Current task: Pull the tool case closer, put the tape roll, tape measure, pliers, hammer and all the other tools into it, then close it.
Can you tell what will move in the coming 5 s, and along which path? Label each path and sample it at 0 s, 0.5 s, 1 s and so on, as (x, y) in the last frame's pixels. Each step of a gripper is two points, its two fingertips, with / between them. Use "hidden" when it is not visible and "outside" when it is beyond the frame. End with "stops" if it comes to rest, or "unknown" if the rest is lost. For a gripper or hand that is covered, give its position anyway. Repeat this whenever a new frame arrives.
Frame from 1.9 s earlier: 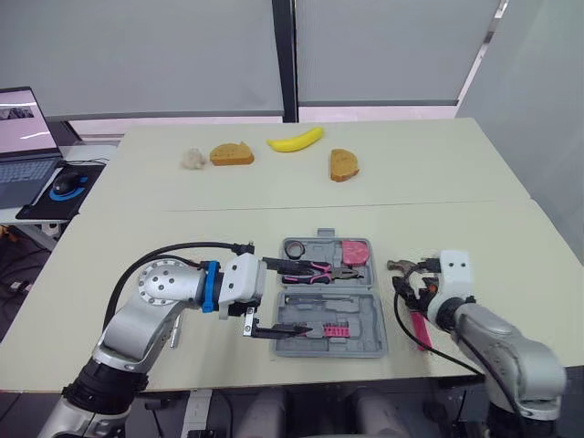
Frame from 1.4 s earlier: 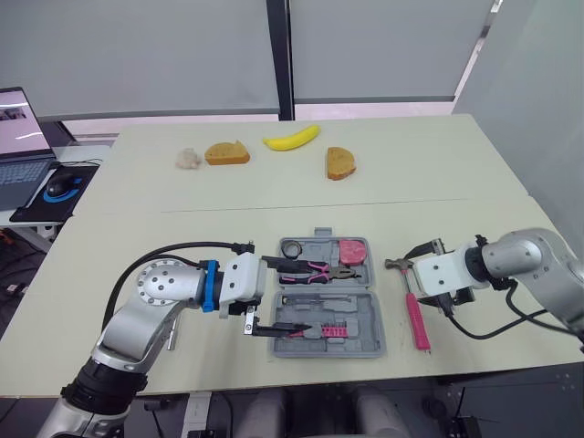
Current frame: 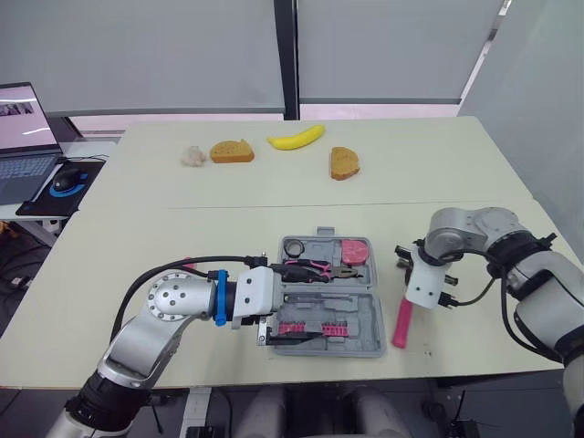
pink-handled hammer: (406, 300) (452, 314) (472, 318) (449, 300) (423, 285) (413, 278) (409, 276) (409, 276) (411, 276) (415, 270) (394, 282)
left gripper: (330, 279)/(323, 335) (328, 274)/(324, 330) (326, 271)/(323, 327) (324, 269)/(322, 324) (326, 267)/(326, 321) (331, 261)/(334, 315) (328, 259)/(331, 313) (329, 258)/(331, 312) (329, 257)/(330, 312) (299, 255)/(302, 306) (270, 264)/(271, 314)
right gripper: (401, 273)/(415, 276) (454, 297)/(463, 305) (481, 309)/(485, 319) (461, 303)/(456, 310) (429, 297)/(420, 303) (423, 287)/(411, 291) (422, 288)/(409, 293) (419, 285)/(402, 287) (420, 288)/(405, 294) (428, 277)/(418, 285) (410, 282)/(406, 290)

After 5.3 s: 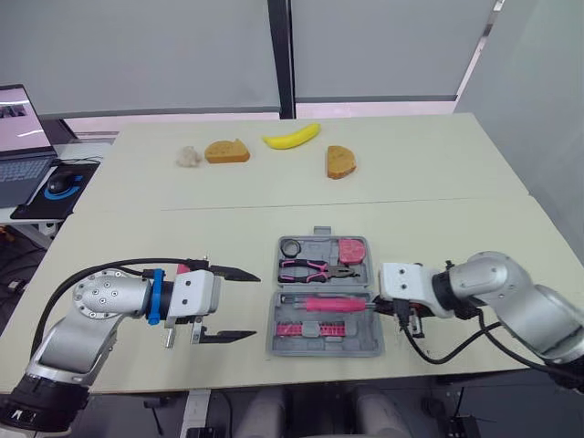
pink-handled hammer: (360, 307) (342, 310) (329, 313) stops
left gripper: (261, 280)/(257, 332) (259, 286)/(254, 339) (258, 292)/(252, 346) (258, 294)/(252, 348) (260, 291)/(254, 344) (261, 290)/(256, 342) (261, 289)/(258, 341) (198, 278)/(213, 312) (101, 278)/(142, 284) (63, 326)/(106, 318) (91, 308)/(132, 307)
right gripper: (376, 300)/(373, 309) (360, 304)/(358, 312) (347, 307)/(345, 315) (340, 309)/(337, 316) (333, 301)/(331, 308) (326, 301)/(326, 306) (323, 308)/(323, 312) (373, 292)/(373, 296) (448, 277)/(444, 284) (472, 298)/(449, 325) (440, 288)/(424, 327)

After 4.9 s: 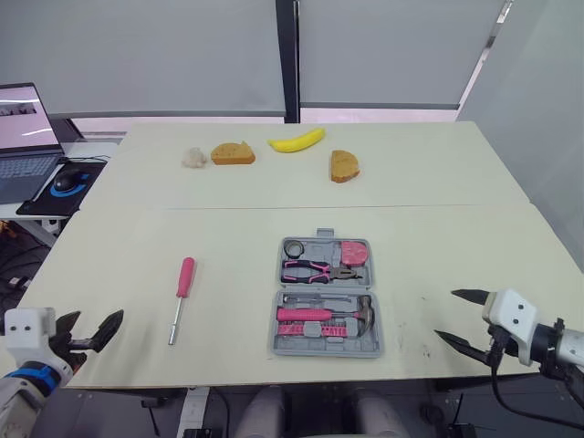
pink-handled screwdriver: (182, 297) (183, 296) (188, 297) (210, 301) (233, 306) (239, 306) (242, 305) (239, 306) (235, 309) (232, 307) (211, 305)
left gripper: (80, 311)/(123, 310) (133, 294)/(169, 292) (179, 282)/(209, 279) (203, 287)/(227, 285) (228, 292)/(245, 292) (230, 288)/(247, 292) (211, 258)/(238, 281) (216, 265)/(240, 282) (227, 282)/(245, 286) (225, 289)/(239, 291) (205, 295)/(219, 299)
right gripper: (451, 292)/(433, 330) (395, 270)/(386, 316) (350, 253)/(348, 304) (350, 254)/(348, 304) (350, 254)/(348, 305) (352, 256)/(348, 306) (353, 253)/(348, 303) (347, 258)/(342, 309) (339, 265)/(335, 317) (336, 267)/(331, 319) (334, 264)/(328, 317)

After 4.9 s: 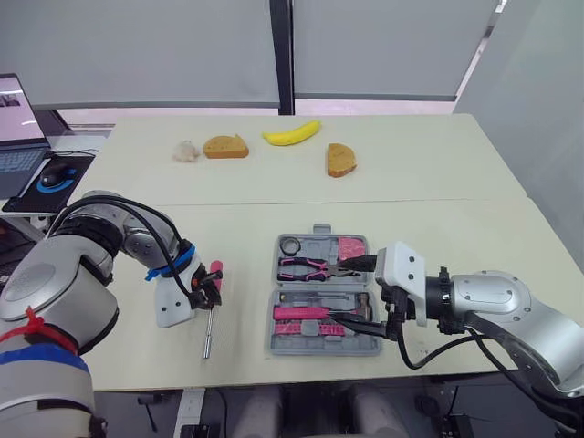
pink-handled screwdriver: (213, 305) (206, 308) (200, 298) (199, 301) (205, 302) (209, 301) (210, 301) (212, 300) (213, 301) (231, 295) (263, 308)
left gripper: (206, 294)/(220, 297) (198, 297)/(214, 304) (203, 292)/(199, 302) (200, 291)/(206, 301) (203, 292)/(216, 297) (202, 290)/(220, 300) (200, 288)/(223, 304) (201, 287)/(224, 306) (212, 292)/(224, 302) (232, 288)/(238, 300) (265, 302)/(270, 315)
right gripper: (336, 264)/(328, 316) (328, 267)/(325, 323) (323, 270)/(322, 325) (318, 270)/(317, 324) (312, 270)/(307, 323) (310, 270)/(304, 323) (309, 271)/(302, 323) (308, 271)/(301, 323) (308, 273)/(302, 324) (348, 275)/(344, 328) (369, 286)/(365, 340)

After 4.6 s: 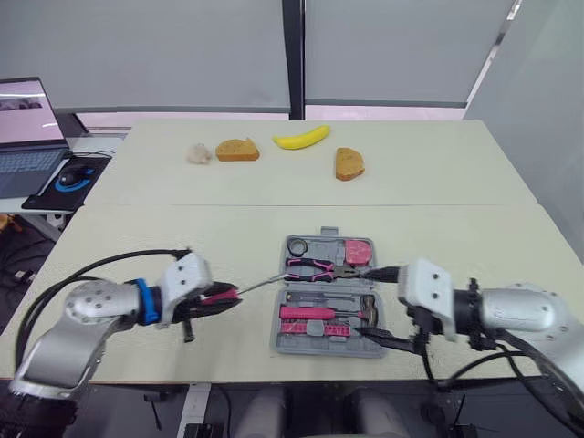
pink-handled screwdriver: (235, 294) (270, 312) (304, 330) (324, 341) (322, 339) (322, 339) (324, 342) stops
left gripper: (236, 287)/(242, 300) (272, 305)/(277, 319) (308, 324)/(311, 337) (329, 335)/(331, 348) (327, 334)/(328, 347) (327, 333)/(328, 346) (328, 325)/(331, 351) (321, 323)/(322, 347) (315, 329)/(313, 342) (310, 319)/(308, 325) (284, 275)/(283, 279)
right gripper: (358, 276)/(354, 329) (372, 289)/(368, 343) (386, 302)/(381, 357) (395, 312)/(391, 367) (397, 315)/(393, 370) (396, 314)/(393, 370) (395, 314)/(392, 369) (395, 314)/(391, 369) (395, 312)/(391, 367) (399, 301)/(393, 352) (403, 279)/(395, 303)

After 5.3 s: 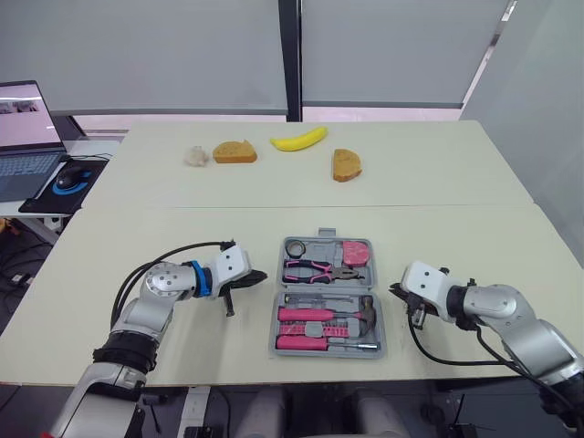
pink-handled hammer: (327, 315) (327, 315) (326, 315) (325, 320) (328, 333) stops
pink-handled screwdriver: (325, 344) (325, 344) (322, 343) (321, 350) (325, 367) stops
grey tool case: (328, 297) (328, 297) (327, 297) (326, 302) (328, 315) stops
pink and black pliers: (320, 272) (320, 272) (320, 272) (319, 276) (318, 288) stops
pink tape measure: (354, 252) (354, 252) (354, 253) (354, 257) (351, 265) (354, 268) stops
black tape roll: (294, 248) (294, 248) (294, 248) (294, 252) (289, 264) stops
left gripper: (266, 274)/(266, 277) (278, 288)/(277, 292) (285, 284)/(283, 287) (284, 290)/(283, 292) (283, 305)/(281, 308) (283, 306)/(281, 309) (260, 293)/(259, 297) (298, 337)/(297, 341) (319, 352)/(317, 356) (323, 353)/(322, 358) (324, 353)/(322, 358)
right gripper: (391, 286)/(389, 290) (379, 293)/(378, 297) (374, 290)/(373, 294) (368, 293)/(368, 296) (369, 301)/(368, 305) (369, 305)/(368, 308) (398, 306)/(397, 309) (407, 309)/(405, 313) (405, 300)/(403, 304) (392, 261)/(378, 270) (368, 268)/(358, 266)

